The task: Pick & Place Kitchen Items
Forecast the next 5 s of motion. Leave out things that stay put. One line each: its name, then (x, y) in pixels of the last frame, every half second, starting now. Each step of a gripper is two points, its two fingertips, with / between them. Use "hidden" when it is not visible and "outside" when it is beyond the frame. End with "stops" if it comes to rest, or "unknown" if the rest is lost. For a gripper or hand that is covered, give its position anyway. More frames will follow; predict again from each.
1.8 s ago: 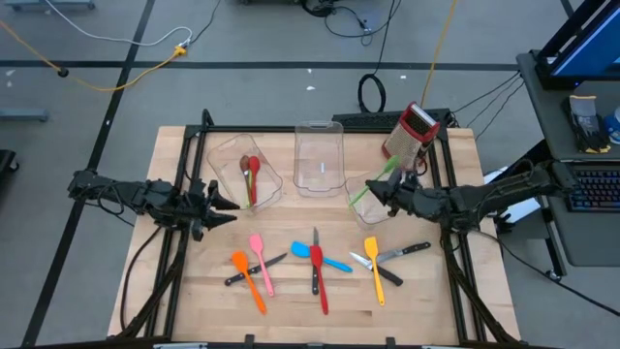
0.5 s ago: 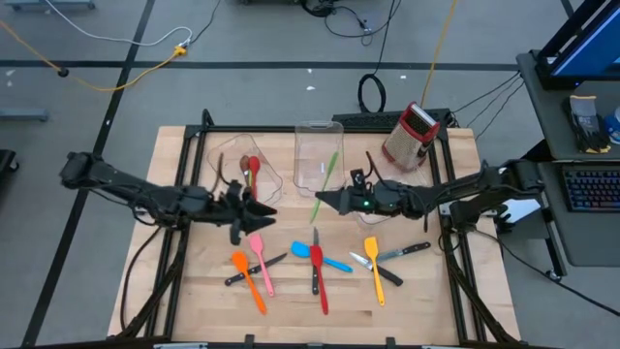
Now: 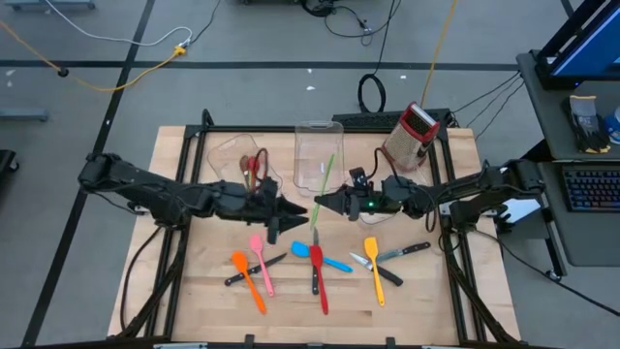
green spatula: (323, 189) (323, 192) (324, 190) (324, 187) (315, 175) (299, 153) (306, 141) (316, 145) (319, 149) (318, 151) (318, 156)
robot's left gripper: (308, 211)/(310, 220) (325, 215)/(328, 222) (327, 210)/(328, 211) (325, 207)/(326, 208) (313, 202)/(314, 203) (302, 170)/(303, 170) (313, 156)/(313, 156) (325, 162)/(325, 162) (322, 166)/(322, 166) (319, 154)/(320, 154) (318, 168)/(318, 168)
robot's right gripper: (316, 198)/(315, 198) (316, 205)/(316, 205) (315, 205)/(315, 205) (315, 201)/(315, 200) (317, 208)/(317, 205) (318, 209)/(317, 205) (337, 203)/(334, 197) (358, 195)/(356, 190) stops

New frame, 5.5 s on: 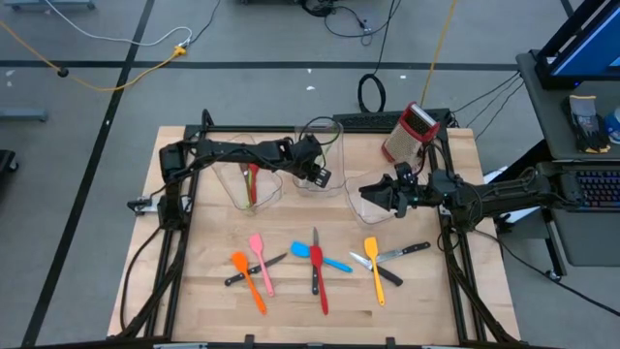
robot's left gripper: (318, 174)/(320, 175) (319, 173)/(322, 174) (318, 168)/(327, 173) (317, 168)/(323, 172) (302, 219)/(309, 223) (266, 243)/(276, 244) (261, 266)/(272, 266) (254, 277)/(265, 278) (261, 280)/(271, 280) (263, 282)/(270, 282) (268, 276)/(270, 276)

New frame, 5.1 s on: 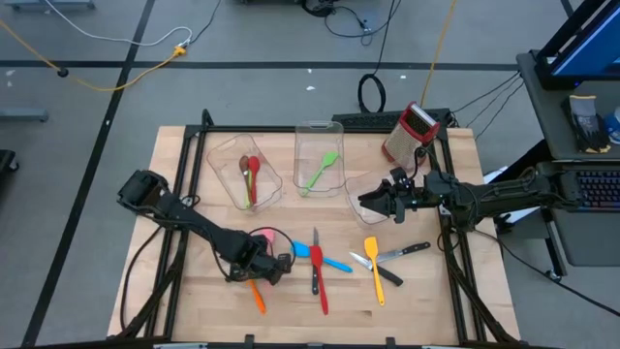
pink spatula: (267, 257) (291, 227) (309, 188) (316, 154) (320, 153) (320, 158) (320, 163) stops
robot's left gripper: (270, 274)/(272, 273) (296, 250)/(297, 250) (314, 208)/(315, 208) (312, 165)/(313, 165) (313, 171)/(314, 172) (310, 174)/(313, 176) (313, 172)/(316, 174) (310, 167)/(318, 171) (309, 166)/(317, 169) (285, 220)/(295, 223) (250, 255)/(263, 255)

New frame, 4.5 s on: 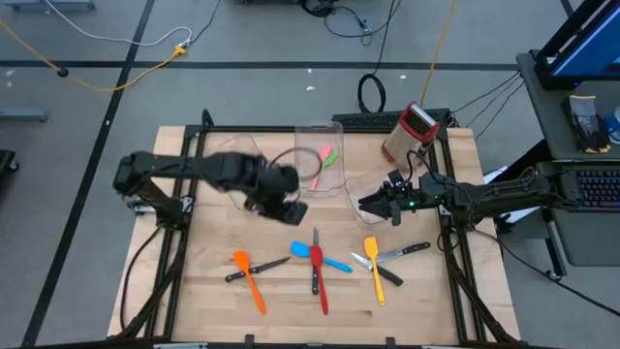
orange spatula: (250, 278) (250, 278) (250, 278) (250, 278) (250, 279) (250, 279) (250, 278) (260, 267) (287, 256) (310, 250) (321, 230)
robot's left gripper: (285, 220)/(295, 223) (250, 255)/(263, 255) (241, 283)/(254, 280) (244, 289)/(256, 285) (247, 289)/(259, 286) (251, 295)/(259, 293) (252, 294)/(254, 294) (260, 286)/(261, 286) (297, 273)/(298, 274) (321, 266)/(321, 266) (330, 248)/(330, 249)

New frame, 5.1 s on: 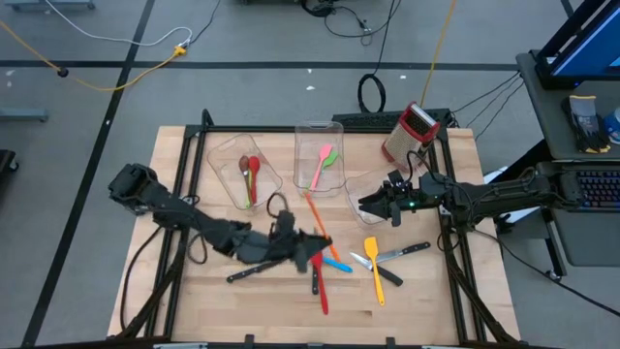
orange spatula: (323, 226) (325, 180) (319, 153) (320, 146) (322, 153) (322, 155) (323, 158) stops
robot's left gripper: (332, 239)/(332, 239) (330, 196)/(330, 196) (316, 155)/(317, 156) (320, 161)/(320, 161) (319, 167)/(320, 167) (316, 170)/(318, 170) (315, 169)/(318, 171) (312, 164)/(319, 167) (318, 155)/(325, 159) (323, 195)/(329, 200) (316, 241)/(324, 245)

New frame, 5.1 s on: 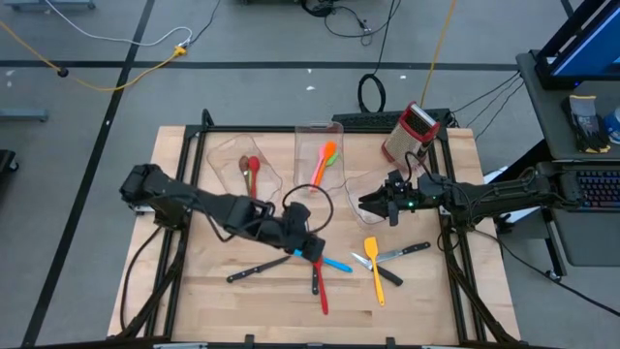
robot's left gripper: (314, 244)/(323, 249) (308, 252)/(318, 256) (314, 266)/(324, 268) (312, 262)/(323, 262) (309, 263)/(320, 262) (310, 256)/(321, 255) (310, 255)/(321, 255) (314, 254)/(318, 254) (316, 253)/(317, 253) (318, 252)/(318, 252) (322, 254)/(322, 254)

